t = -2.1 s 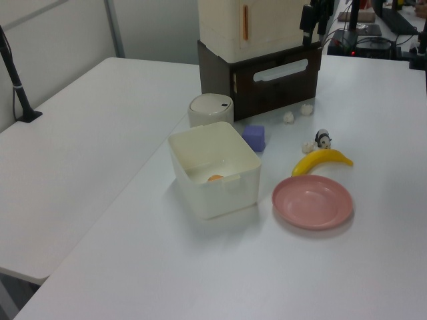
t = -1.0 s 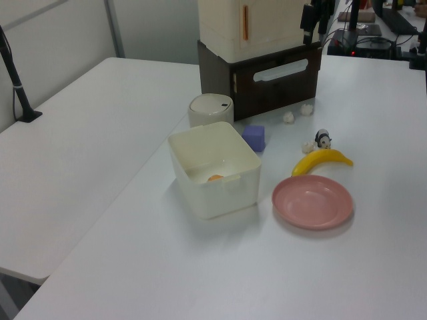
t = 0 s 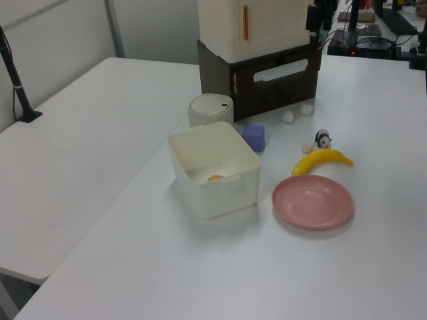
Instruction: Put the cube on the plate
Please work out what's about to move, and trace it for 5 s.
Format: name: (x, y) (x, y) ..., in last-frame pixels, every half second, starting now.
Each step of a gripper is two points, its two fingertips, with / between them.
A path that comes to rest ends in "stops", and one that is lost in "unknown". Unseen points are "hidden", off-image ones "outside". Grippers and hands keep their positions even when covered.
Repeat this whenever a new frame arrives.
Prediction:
gripper: (327, 30)/(314, 44) (327, 34)/(319, 48) (331, 35)/(326, 49) (333, 47)/(328, 61) (316, 68)/(313, 84) (294, 90)/(290, 108) (278, 106)/(269, 126) (271, 115)/(260, 135) (266, 124)/(256, 144) (263, 124)/(251, 143) (263, 127)/(253, 143)

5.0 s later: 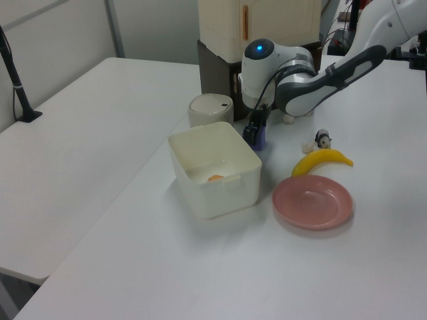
purple cube: (254, 137) (254, 136) (262, 136) (283, 151) (309, 173) (326, 194) (328, 200) stops
gripper: (263, 126)/(253, 143) (261, 128)/(253, 140) (266, 125)/(258, 137) (288, 138)/(283, 154) (312, 159)/(311, 177) (321, 159)/(321, 189) (320, 153)/(318, 185) (323, 89)/(308, 113) (336, 36)/(316, 50) (337, 11)/(322, 19) (330, 15)/(317, 23)

